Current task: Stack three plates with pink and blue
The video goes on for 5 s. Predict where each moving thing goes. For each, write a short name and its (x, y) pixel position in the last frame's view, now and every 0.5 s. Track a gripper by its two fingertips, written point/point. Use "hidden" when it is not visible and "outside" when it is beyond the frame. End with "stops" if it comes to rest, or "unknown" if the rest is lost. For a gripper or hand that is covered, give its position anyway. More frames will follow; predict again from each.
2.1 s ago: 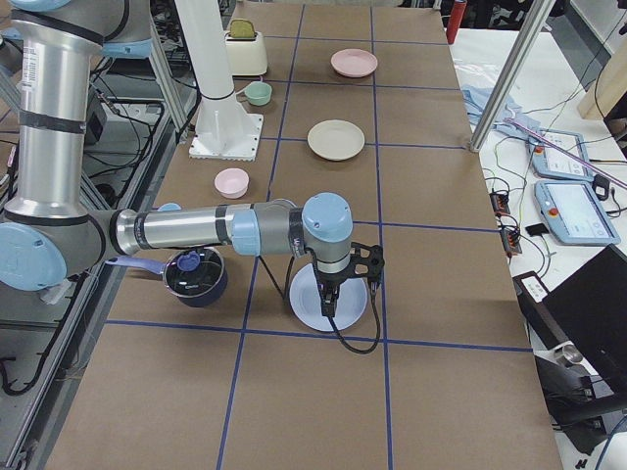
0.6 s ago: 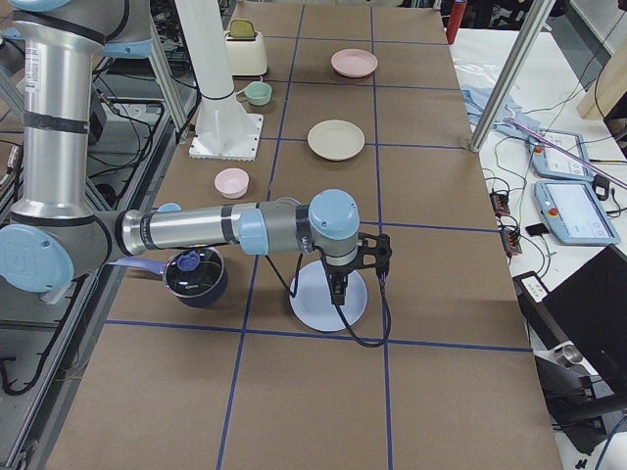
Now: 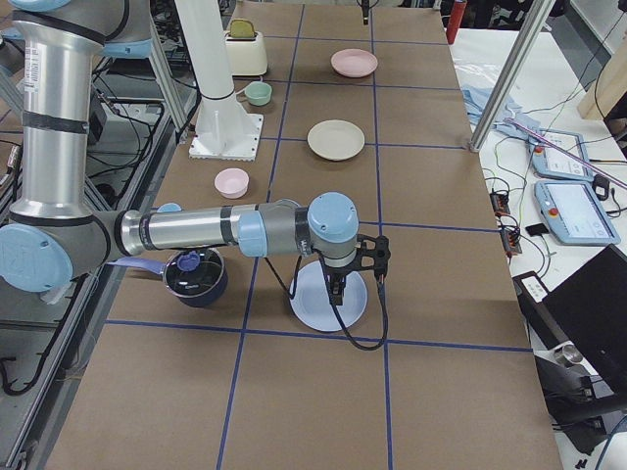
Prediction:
pink plate: (354, 63) (354, 63) (354, 63) (354, 63) (354, 63) (355, 60) (360, 53) (365, 46) stops
robot's left gripper: (365, 19)/(365, 25) (362, 32)/(363, 39) (358, 44)/(358, 50) (354, 50)/(354, 56) (353, 54)/(353, 57) (354, 52)/(354, 53) (358, 39)/(358, 40) (362, 32)/(362, 32) stops
robot's right gripper: (342, 262)/(339, 296) (344, 260)/(342, 294) (344, 259)/(342, 294) (344, 259)/(342, 294) (345, 258)/(342, 293) (345, 257)/(343, 292) (341, 265)/(342, 297) (340, 299)/(343, 330) (334, 309)/(337, 339) (327, 313)/(329, 340) (325, 325)/(325, 335)

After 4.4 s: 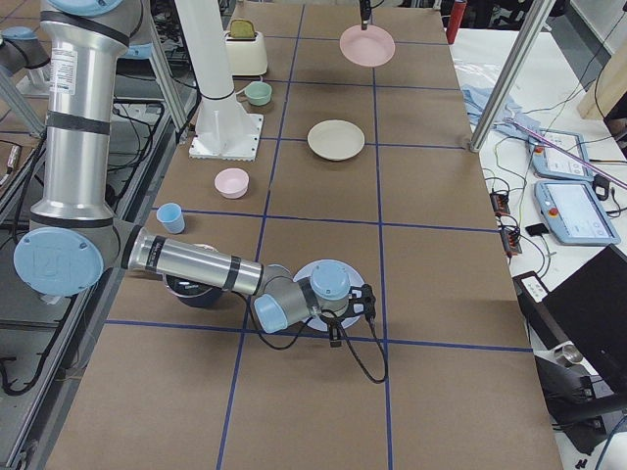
pink plate: (367, 45) (367, 48) (366, 51) (360, 67) (351, 95) (342, 118) (337, 128) (337, 137) stops
blue plate: (328, 296) (329, 286) (331, 276) (339, 254) (356, 221) (369, 194) (373, 182) (372, 174) (369, 154) (364, 133) (347, 127)
robot's left gripper: (363, 31)/(363, 31) (363, 31)/(363, 31) (363, 32)/(363, 32) (353, 51)/(353, 52) (342, 82)/(342, 83) (335, 104)/(336, 105) (332, 113)/(332, 114) (332, 116)/(333, 117) (333, 102)/(338, 106) (347, 77)/(350, 81) (349, 62)/(351, 66)
robot's right gripper: (328, 312)/(330, 339) (324, 324)/(326, 336) (327, 317)/(327, 320) (339, 285)/(339, 287) (358, 253)/(358, 255) (366, 232)/(366, 234) (370, 218)/(370, 220) (369, 212)/(369, 213) (369, 187)/(369, 188) (359, 155)/(359, 157) (341, 147)/(341, 148)

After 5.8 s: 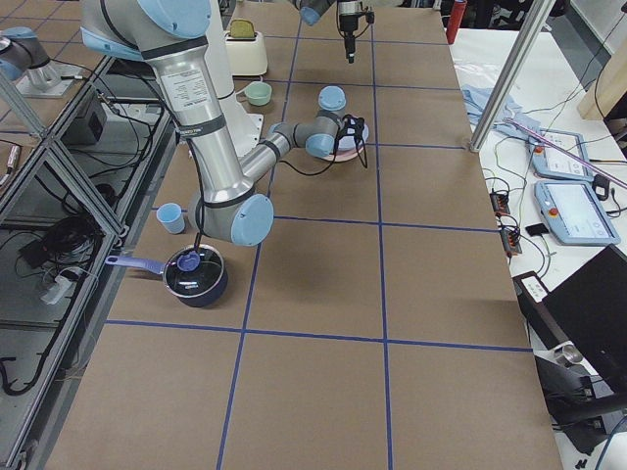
robot's left gripper: (349, 61)/(351, 65) (351, 58)/(353, 62) (365, 34)/(364, 41) outside/(374, 5) outside outside outside outside/(353, 1) stops
robot's right gripper: (335, 147)/(334, 154) (345, 143)/(341, 162) (357, 165)/(353, 185) (362, 209)/(366, 231) (353, 255)/(361, 283) (355, 278)/(359, 310) (352, 292)/(354, 326) (345, 295)/(344, 329) (333, 298)/(328, 333) (325, 305)/(319, 340) (326, 305)/(320, 340)

